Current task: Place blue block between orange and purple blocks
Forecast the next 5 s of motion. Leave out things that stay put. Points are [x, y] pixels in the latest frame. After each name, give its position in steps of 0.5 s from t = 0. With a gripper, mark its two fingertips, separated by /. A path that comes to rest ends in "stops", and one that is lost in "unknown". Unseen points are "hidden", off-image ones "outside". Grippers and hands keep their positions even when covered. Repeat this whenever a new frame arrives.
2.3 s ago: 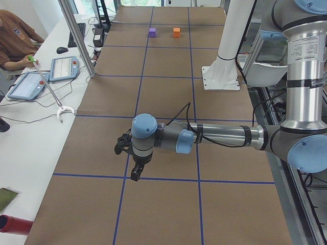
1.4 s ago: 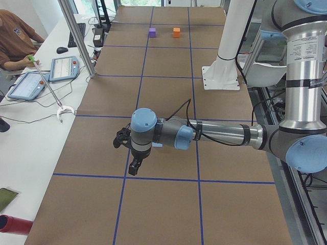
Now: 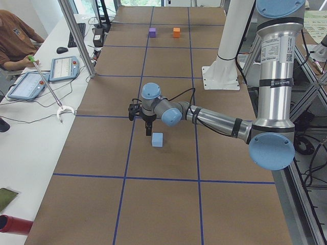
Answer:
light blue block: [157, 140] [157, 140] [157, 140] [157, 139] [156, 132] [155, 125] [154, 97] [154, 75] [156, 67] [157, 72] [157, 74]
robot's left gripper: [148, 135]/[148, 121] [154, 140]/[155, 128] [157, 144]/[157, 132] [158, 145]/[159, 134] [159, 144]/[159, 136] [157, 131]/[157, 123] [151, 99]/[152, 93] [156, 75]/[157, 69] [157, 70]/[158, 66] [158, 75]/[159, 71] [158, 77]/[159, 72]
robot's right gripper: [169, 4]/[168, 1] [169, 4]/[168, 1] [169, 4]/[168, 0] [169, 4]/[168, 0] [169, 4]/[168, 0] [168, 3]/outside [167, 4]/[166, 0] [166, 4]/[165, 0] [166, 4]/[164, 0] [164, 3]/outside [160, 2]/outside

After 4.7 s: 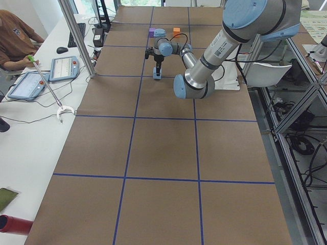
light blue block: [157, 73] [157, 74] [157, 74] [157, 75] [157, 75] [157, 75] [157, 74] [157, 72] [156, 70] [156, 64] [157, 41]
robot's left gripper: [158, 76]/[159, 72] [158, 76]/[159, 69] [154, 67]/[155, 59] [142, 75]/[144, 67] [133, 100]/[139, 91] [132, 122]/[136, 111] [128, 131]/[133, 120] [127, 137]/[131, 125] [127, 138]/[131, 126] [127, 139]/[130, 127] [124, 150]/[130, 137]
robot's right gripper: [163, 3]/outside [159, 2]/outside [154, 6]/[154, 3] [150, 21]/[151, 18] [153, 43]/[154, 38] [153, 60]/[153, 53] [154, 72]/[155, 65] [157, 76]/[158, 69] [158, 77]/[158, 71] [156, 67]/[156, 62] [156, 38]/[156, 34]

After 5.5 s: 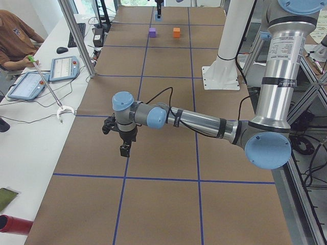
light blue block: [158, 16] [161, 20] [163, 24] [163, 29] [163, 31] stops
robot's left gripper: [127, 156]/[134, 142] [128, 157]/[134, 143] [127, 156]/[133, 142] [127, 156]/[134, 142] [127, 157]/[134, 142] [127, 156]/[134, 142] [127, 156]/[133, 142] [127, 156]/[133, 141] [126, 157]/[133, 143] [131, 167]/[139, 151] [136, 173]/[144, 156]
robot's right gripper: [158, 19]/[158, 15] [161, 21]/[161, 18] [165, 27]/[165, 23] [164, 31]/[164, 28] [163, 33]/[163, 29] [164, 34]/[164, 30] [164, 34]/[164, 28] [163, 27]/[163, 22] [161, 11]/[161, 6] [166, 5]/[165, 1] [167, 4]/[167, 0]

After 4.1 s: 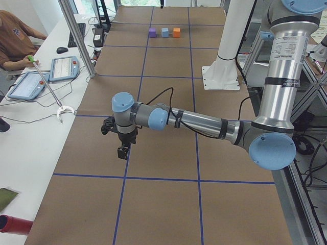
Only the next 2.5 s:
robot's left gripper: [126, 158]/[133, 144] [134, 169]/[141, 153] [136, 173]/[144, 156] stops
robot's right gripper: [161, 9]/[161, 4] [167, 5]/[166, 1] stops

